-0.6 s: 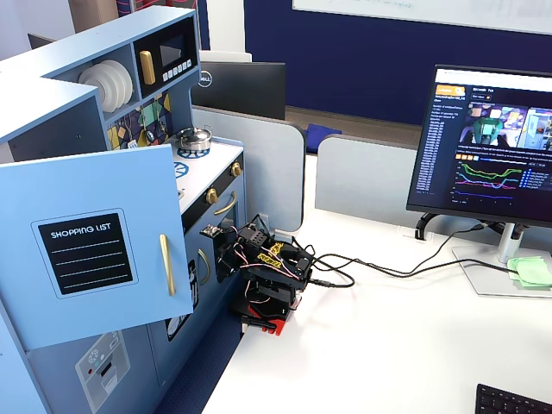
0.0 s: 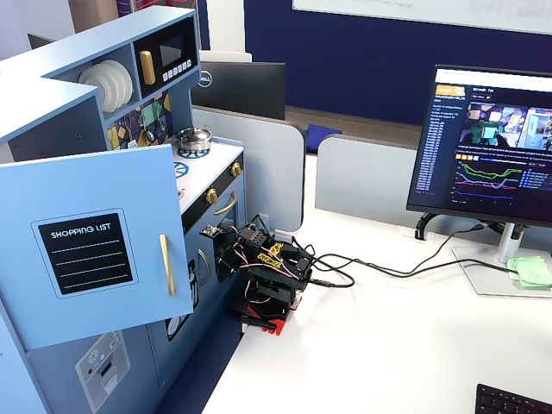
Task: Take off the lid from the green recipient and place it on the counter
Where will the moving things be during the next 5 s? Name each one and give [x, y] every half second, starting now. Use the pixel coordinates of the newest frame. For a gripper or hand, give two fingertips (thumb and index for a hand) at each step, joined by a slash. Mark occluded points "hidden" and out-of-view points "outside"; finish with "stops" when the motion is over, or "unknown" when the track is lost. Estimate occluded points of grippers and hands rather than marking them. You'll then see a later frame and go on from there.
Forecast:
green lid: hidden hidden hidden hidden hidden hidden [160, 133] [167, 154] [172, 173] stops
black robot gripper: [219, 282]/[221, 281] [188, 231]/[192, 223] [156, 180]/[163, 165] [148, 180]/[155, 165] [149, 178]/[155, 167] [155, 168]/[160, 161] [168, 145]/[173, 138] [179, 162]/[185, 154] [181, 180]/[187, 173] [179, 181]/[194, 172] [188, 185]/[202, 177]
human hand: outside outside outside outside outside outside outside [550, 353]/[546, 336] [534, 367]/[530, 348] [538, 366]/[544, 343] outside

